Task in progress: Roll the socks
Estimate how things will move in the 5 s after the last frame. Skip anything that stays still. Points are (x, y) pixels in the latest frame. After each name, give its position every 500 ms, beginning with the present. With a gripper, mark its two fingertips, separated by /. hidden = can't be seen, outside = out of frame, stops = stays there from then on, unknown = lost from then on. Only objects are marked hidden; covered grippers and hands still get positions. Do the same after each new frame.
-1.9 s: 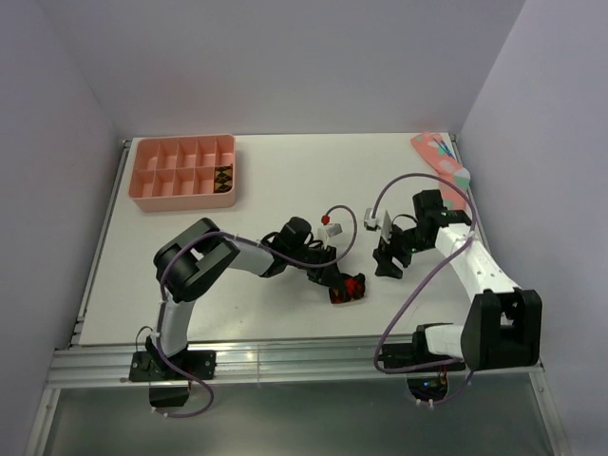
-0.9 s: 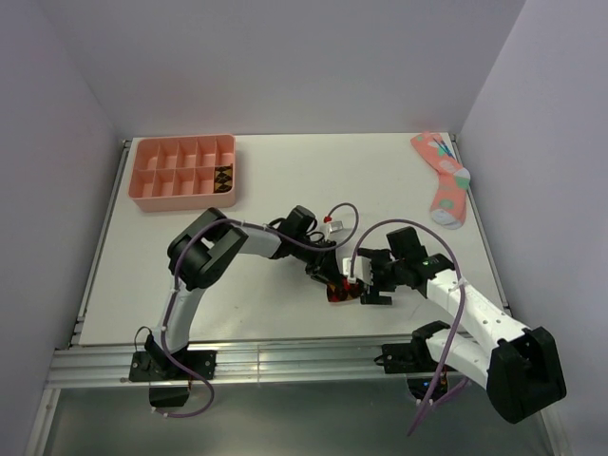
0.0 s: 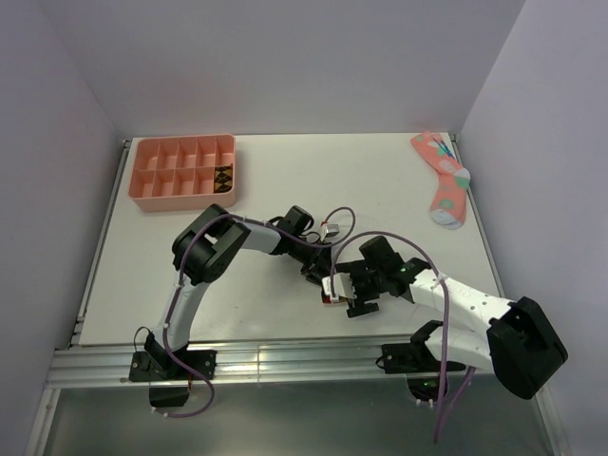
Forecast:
red and black argyle sock roll: (338, 290) (336, 290) (333, 288) (324, 273) (321, 260) (320, 257) (321, 257) (321, 256) (321, 256) (319, 258) (315, 260)
robot's left gripper: (332, 291)/(335, 290) (331, 292)/(334, 290) (328, 288)/(331, 286) (317, 265)/(322, 263) (297, 247)/(304, 242) (310, 272)/(319, 260) (309, 269)/(315, 253) (311, 261)/(315, 245) (318, 260)/(321, 244) (319, 258)/(323, 242) (321, 255)/(322, 244)
robot's right gripper: (352, 306)/(345, 277) (347, 299)/(343, 280) (344, 296)/(343, 284) (337, 280)/(338, 268) (333, 267)/(336, 257) (333, 265)/(337, 255) (332, 263)/(335, 253) (331, 264)/(334, 254) (331, 265)/(334, 255) (327, 266)/(330, 256) (326, 269)/(328, 259)

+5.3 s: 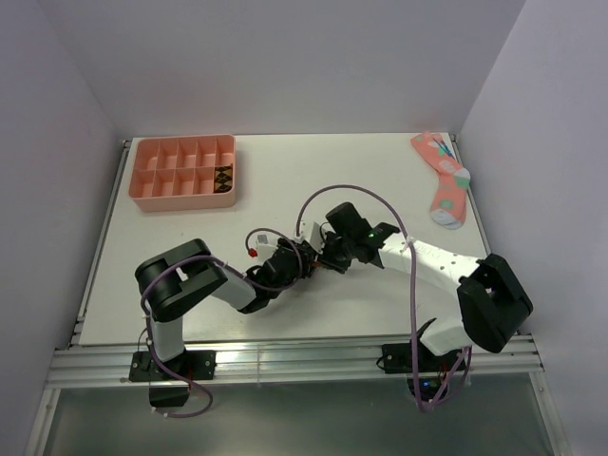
red and black argyle sock roll: (313, 260) (296, 236) (237, 181) (202, 153) (204, 167) (206, 180) (203, 180) (200, 180) (197, 181) (197, 186) (197, 189)
robot's left gripper: (321, 252)/(322, 241) (298, 231)/(301, 222) (210, 142)/(215, 133) (199, 150)/(209, 143) (194, 167)/(205, 162) (202, 176)/(214, 172) (202, 176)/(214, 172) (198, 180)/(209, 176) (192, 175)/(203, 171) (195, 185)/(206, 181) (196, 187)/(207, 185)
robot's right gripper: (326, 267)/(328, 256) (347, 220)/(361, 200) (369, 219)/(385, 202) (372, 225)/(386, 209) (372, 228)/(386, 212) (372, 232)/(384, 217) (372, 235)/(384, 220) (373, 237)/(385, 223) (373, 237)/(384, 223) stops

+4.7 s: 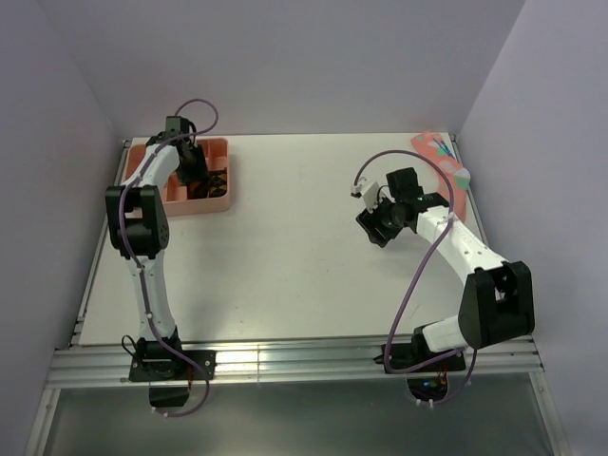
robot's left gripper: (196, 186)/(207, 183) (196, 186)/(207, 184) (195, 182)/(212, 178) (193, 180)/(211, 177) (193, 175)/(212, 171) (189, 171)/(209, 166) (187, 176)/(205, 171) (194, 185)/(211, 179) (194, 173)/(210, 168) stops

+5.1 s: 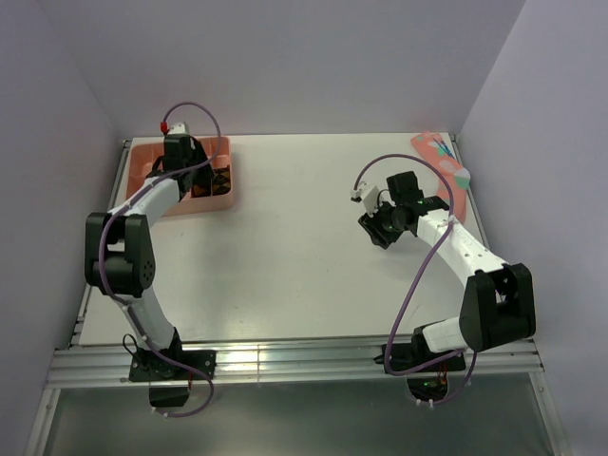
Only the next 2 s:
robot's left gripper: (195, 175)/(209, 170) (196, 173)/(210, 168) (197, 177)/(211, 172) (194, 157)/(211, 151) (211, 151)/(232, 147)
robot's right gripper: (374, 242)/(381, 232) (374, 242)/(382, 233) (375, 244)/(382, 235) (374, 243)/(382, 234) (375, 221)/(391, 207)

